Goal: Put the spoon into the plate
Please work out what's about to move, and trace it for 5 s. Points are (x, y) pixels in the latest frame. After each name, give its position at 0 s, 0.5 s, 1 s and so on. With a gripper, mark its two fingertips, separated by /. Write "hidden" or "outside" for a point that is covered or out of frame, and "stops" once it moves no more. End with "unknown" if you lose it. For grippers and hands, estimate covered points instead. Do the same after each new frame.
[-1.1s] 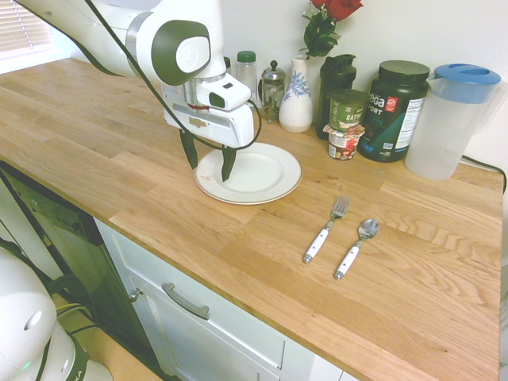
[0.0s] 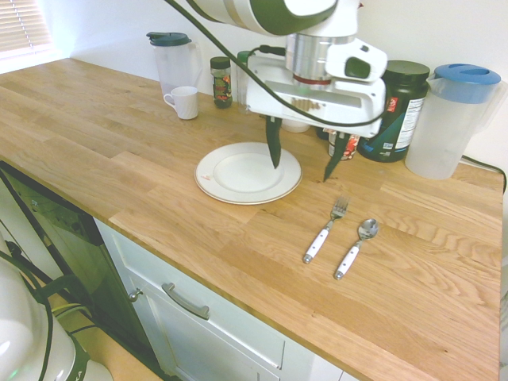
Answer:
white-handled spoon: (356, 247) (356, 247) (356, 247) (357, 247) (358, 246) (359, 246) (345, 200) (309, 142) (269, 129) (246, 150) (237, 159)
robot gripper: (275, 168)/(324, 182) (299, 198)/(344, 214) (323, 228)/(364, 245) (343, 252)/(378, 270) (345, 254)/(369, 266) (348, 256)/(361, 263) (336, 211)/(344, 215) (300, 153)/(308, 155) (259, 139)/(267, 140) (238, 158)/(245, 160) (229, 167)/(235, 169)

